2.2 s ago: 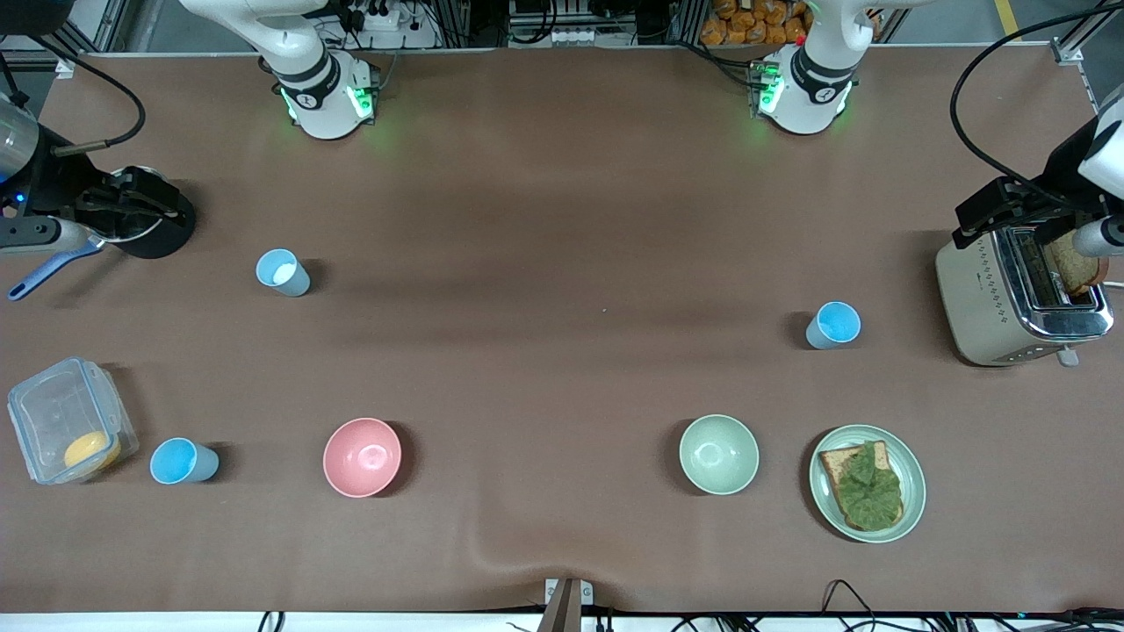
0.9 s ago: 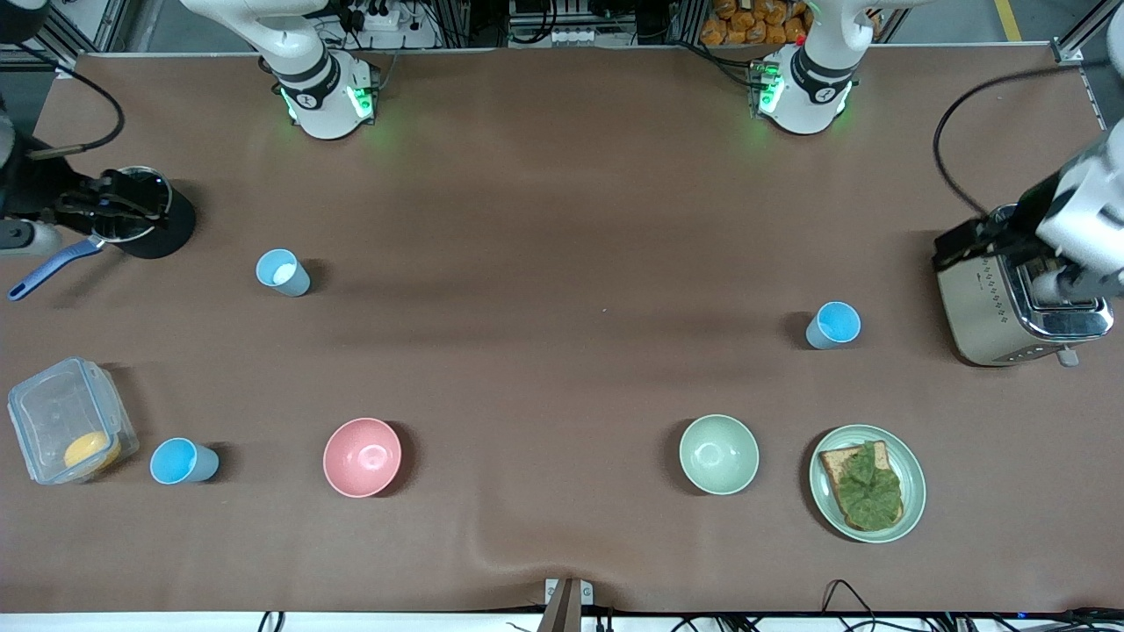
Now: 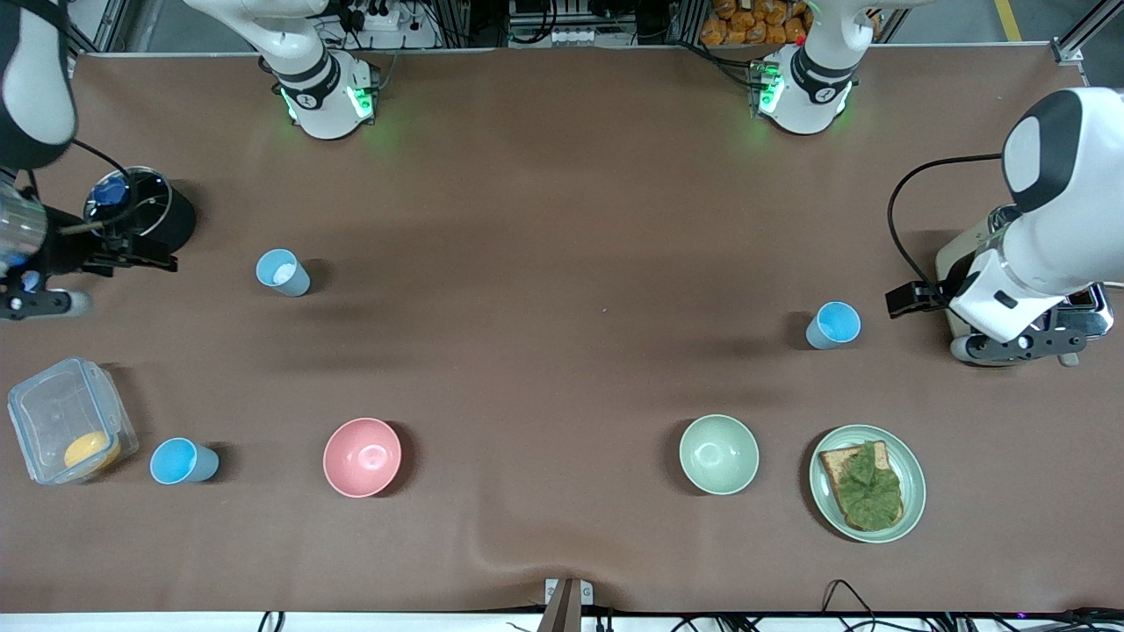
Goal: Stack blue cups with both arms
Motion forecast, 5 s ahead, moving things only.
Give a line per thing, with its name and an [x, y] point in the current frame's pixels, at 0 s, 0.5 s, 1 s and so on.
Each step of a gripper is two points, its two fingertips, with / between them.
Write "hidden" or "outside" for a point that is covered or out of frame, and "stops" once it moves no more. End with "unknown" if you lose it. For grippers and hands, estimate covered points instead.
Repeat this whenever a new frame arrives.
pale blue cup: [283, 272] [283, 272] [283, 272] [283, 272] [283, 272] [283, 272] [280, 273] [279, 274] [284, 275] [302, 278] [362, 269]
robot's left gripper: [895, 313]/[957, 309] [874, 327]/[933, 323] [858, 339]/[914, 334] [844, 343]/[897, 339] [843, 325]/[892, 319] [835, 320]/[882, 314] [836, 324]/[868, 320] [853, 328]/[854, 328] [867, 325]/[869, 325] [860, 324]/[862, 324] [835, 317]/[836, 317]
robot's right gripper: [114, 270]/[174, 265] [162, 281]/[215, 278] [197, 276]/[245, 274] [208, 275]/[254, 274] [218, 275]/[263, 274] [226, 272]/[269, 272] [242, 273]/[263, 273] [255, 273]/[258, 273] [261, 273]/[263, 273] [278, 277]/[279, 277] [329, 275]/[331, 275]

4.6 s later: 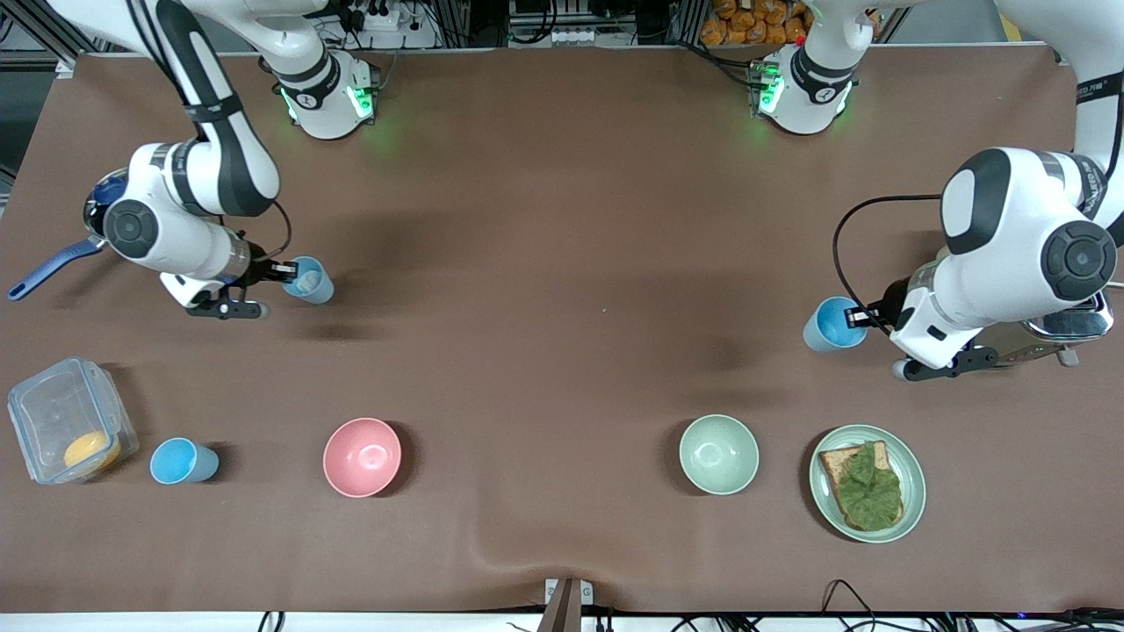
pale blue cup: [307, 279] [384, 265] [459, 252] [515, 254] [540, 263] [565, 271] stops
bright blue cup: [834, 325] [812, 313] [799, 303] [799, 302] [792, 300] [786, 299] [750, 292] [685, 284] [626, 275] [598, 265] [578, 256]
robot's left gripper: [854, 323]/[856, 322] [824, 313]/[826, 313] [822, 302]/[823, 301] [821, 300]/[823, 300] [816, 299]/[818, 298] [810, 298]/[812, 297] [775, 290]/[777, 290] [702, 279]/[703, 279] [645, 270]/[647, 270] [606, 255]/[607, 254] [589, 246]/[590, 245]
robot's right gripper: [287, 278]/[289, 278] [351, 270]/[353, 270] [440, 242]/[441, 243] [517, 246]/[519, 247] [552, 261]/[554, 262] [548, 259]/[565, 267] [519, 254]/[545, 268] [427, 262]/[472, 274] [315, 256]/[371, 263] [240, 246]/[298, 249] [169, 239]/[227, 238]

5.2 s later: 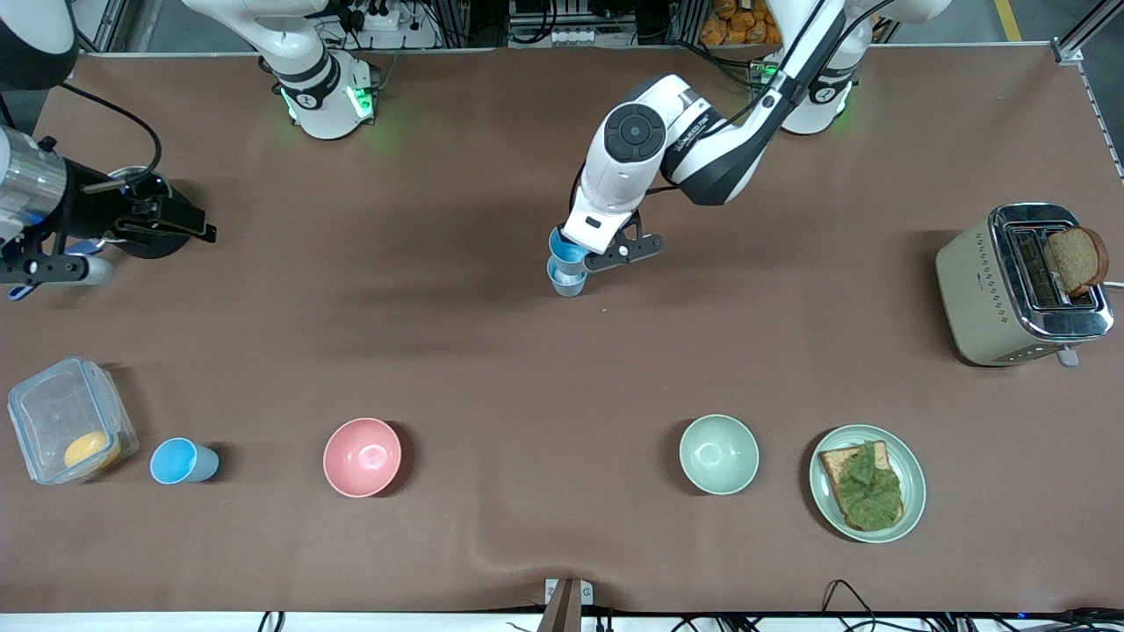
robot's left gripper: [587, 243]/[589, 243] [585, 248]/[586, 248] [580, 254]/[588, 251] [581, 289]/[624, 276] [671, 298]/[723, 277] [763, 325]/[817, 301] [830, 318]/[892, 297] [918, 276]/[988, 268] [938, 252]/[1011, 248] [952, 246]/[1026, 243] [952, 243]/[1026, 240]
robot's right gripper: [155, 239]/[213, 235] [164, 248]/[224, 244] [174, 266]/[234, 262] [165, 269]/[229, 263] [146, 263]/[213, 257] [122, 241]/[192, 236] [84, 197]/[155, 190] [93, 203]/[161, 192] [111, 203]/[176, 193] [121, 203]/[185, 193] [134, 209]/[197, 198]

